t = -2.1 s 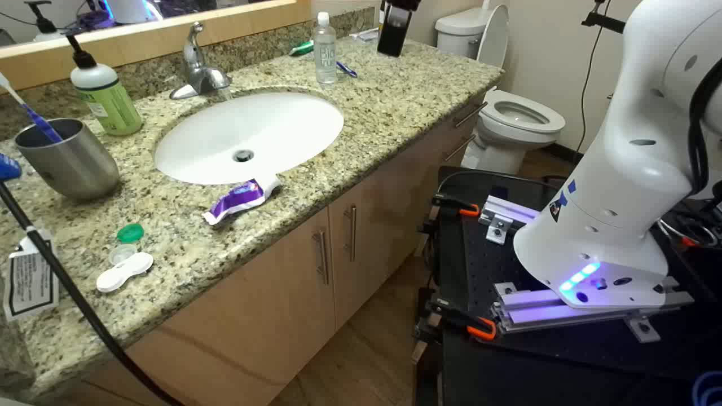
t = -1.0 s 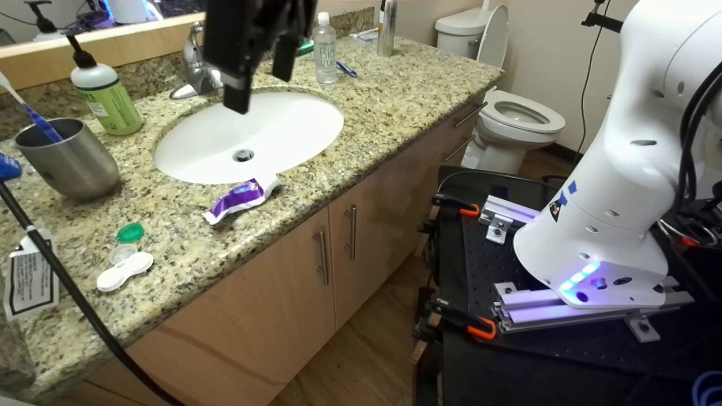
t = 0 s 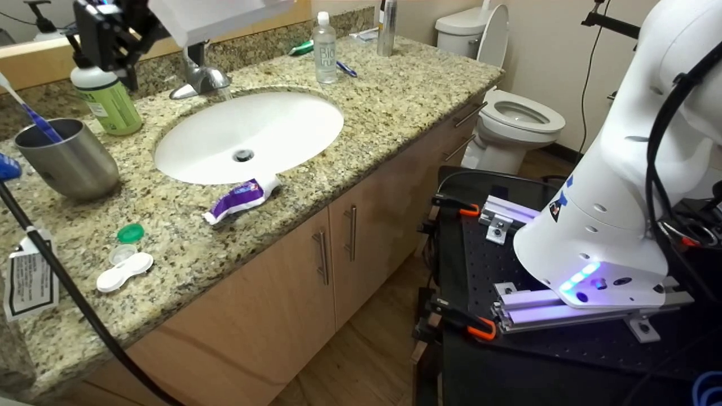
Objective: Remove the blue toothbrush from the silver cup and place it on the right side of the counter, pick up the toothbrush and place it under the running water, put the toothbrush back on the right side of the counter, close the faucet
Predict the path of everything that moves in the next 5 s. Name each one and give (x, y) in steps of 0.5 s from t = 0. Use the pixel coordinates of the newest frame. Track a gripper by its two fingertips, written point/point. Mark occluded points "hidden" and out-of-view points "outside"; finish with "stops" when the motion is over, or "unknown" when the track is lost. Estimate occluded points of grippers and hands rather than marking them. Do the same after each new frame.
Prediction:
blue toothbrush: (44, 126) (44, 126) (44, 126) hidden hidden hidden hidden (28, 91) (78, 8) (216, 4) (317, 22)
gripper: (189, 59)/(129, 82) (110, 76)/(27, 90) (98, 91)/(15, 109) (81, 111)/(2, 129) (68, 96)/outside (53, 102)/(8, 110) (28, 101)/(22, 102) (6, 68)/outside outside outside (320, 6)/(317, 5)

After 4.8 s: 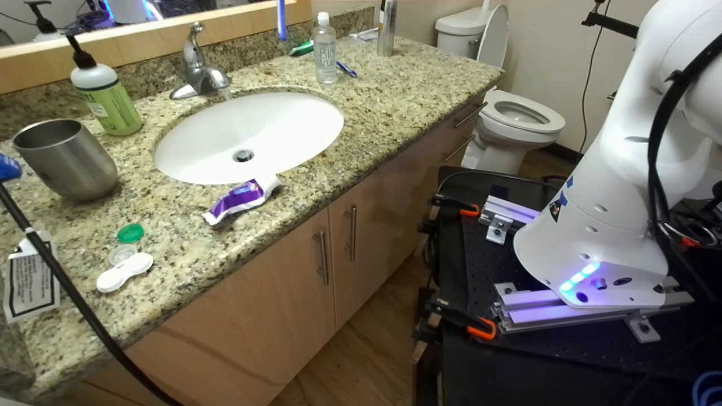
blue toothbrush: (281, 6) (372, 47) (392, 57) (388, 59) (390, 80) (391, 87) stops
gripper: outside (377, 42)/(374, 41) (407, 58)/(405, 57) (398, 53)/(396, 52) (410, 85)/(409, 84) (410, 88)/(404, 85) (406, 70)/(389, 62) (403, 59)/(381, 49) (371, 85)/(351, 73) (373, 92)/(354, 80) (380, 94)/(362, 83)

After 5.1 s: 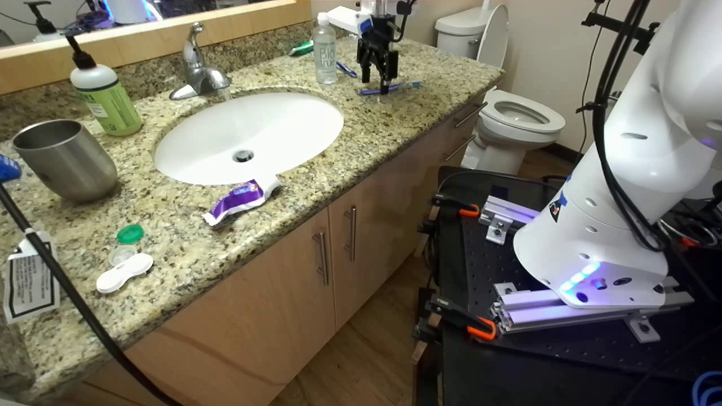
blue toothbrush: (390, 88) (390, 88) (390, 88) (390, 88) (384, 83) (365, 59) (365, 42) (313, 37) (305, 42) (278, 89) (238, 107)
gripper: (384, 94)/(366, 83) (383, 98)/(365, 88) (379, 97)/(365, 89) (374, 94)/(369, 91) (370, 92)/(367, 90) (355, 65)/(351, 63) (359, 47)/(353, 46) (317, 34)/(309, 32) (307, 38)/(299, 36) (284, 95)/(277, 95) (240, 113)/(234, 113)

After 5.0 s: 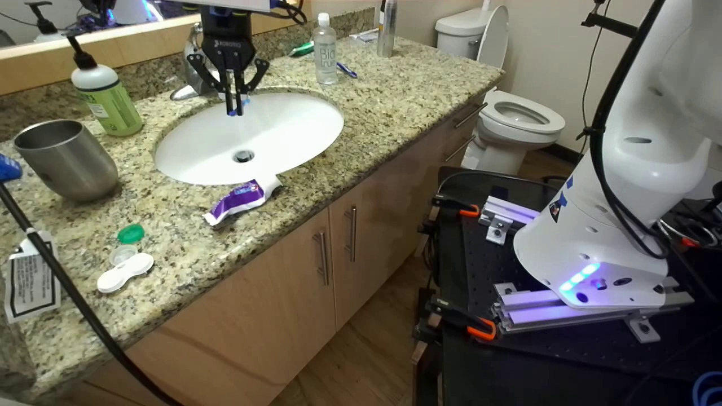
blue toothbrush: (238, 107) (245, 112) (229, 114) (208, 107) (221, 108) (220, 108) (219, 108) (217, 108) (216, 108) (216, 108) (224, 110)
gripper: (240, 113)/(234, 113) (247, 120)/(241, 120) (233, 125)/(227, 124) (199, 111)/(192, 110) (227, 121)/(221, 120) (225, 119)/(219, 119) (223, 118)/(217, 117) stops

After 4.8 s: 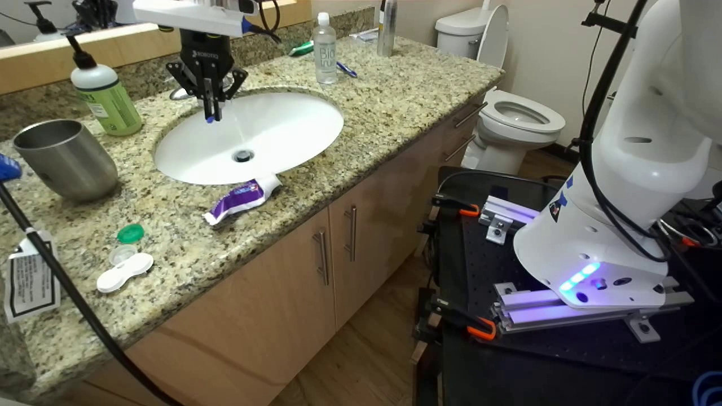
blue toothbrush: (217, 108) (234, 113) (261, 114) (312, 100) (368, 69) (399, 72) (417, 81) (411, 85) (410, 85) stops
gripper: (218, 118)/(212, 118) (218, 118)/(212, 118) (272, 131)/(266, 131) (307, 102)/(302, 102) (369, 77)/(363, 76) (408, 73)/(403, 73) (410, 93)/(406, 92) (398, 95)/(395, 95) (398, 95)/(394, 94) (402, 96)/(389, 93) (398, 80)/(369, 72)

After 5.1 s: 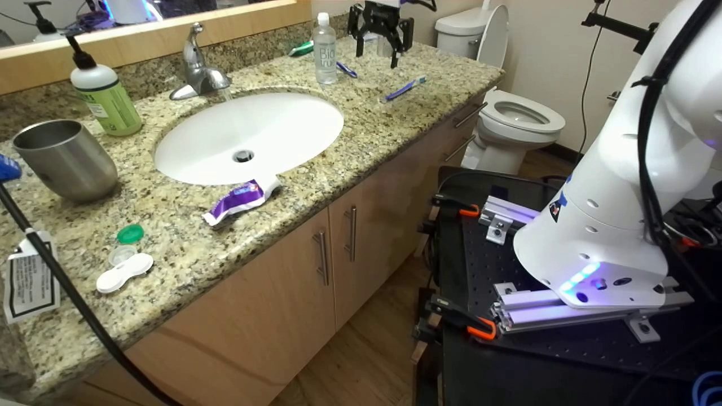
gripper: (393, 66)/(361, 56) outside (343, 8)/outside outside outside (275, 4)/(232, 2) (268, 14)/(226, 8) (247, 27)/(204, 18) (247, 28)/(205, 19) (236, 33)/(209, 28) (248, 28)/(205, 20)

